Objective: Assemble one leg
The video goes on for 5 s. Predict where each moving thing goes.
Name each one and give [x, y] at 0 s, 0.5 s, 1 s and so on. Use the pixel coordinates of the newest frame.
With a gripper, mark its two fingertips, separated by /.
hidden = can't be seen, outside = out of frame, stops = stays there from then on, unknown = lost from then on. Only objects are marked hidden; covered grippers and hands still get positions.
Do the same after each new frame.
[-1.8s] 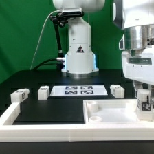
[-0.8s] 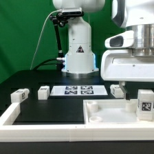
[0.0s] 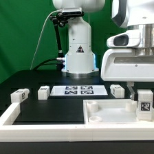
gripper: [138, 100]/[151, 101] [138, 100]/[150, 101] [142, 100]/[149, 102] [144, 100]/[149, 102] [137, 99]/outside [133, 100]/outside [132, 101]/outside [139, 102]/[153, 102] [135, 101]/[147, 102] [136, 101]/[144, 102] [138, 100]/[143, 101]

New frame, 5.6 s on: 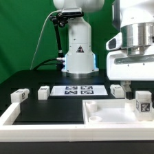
gripper: [132, 99]/outside [128, 99]/outside [128, 100]/outside [135, 100]/[149, 101] [135, 100]/[146, 101] [137, 100]/[142, 102] [139, 100]/[140, 102] [136, 99]/[144, 103] [130, 99]/[153, 102] [127, 99]/outside [127, 99]/outside

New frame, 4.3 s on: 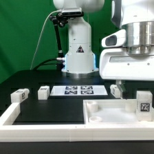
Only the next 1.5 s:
white table leg with tags: [145, 106] [143, 106] [141, 106] [136, 106]
white square tabletop: [119, 113] [118, 112] [117, 112] [114, 111]
gripper: [128, 99]/outside [128, 99]/outside [134, 100]/[151, 100] [130, 99]/[143, 101]

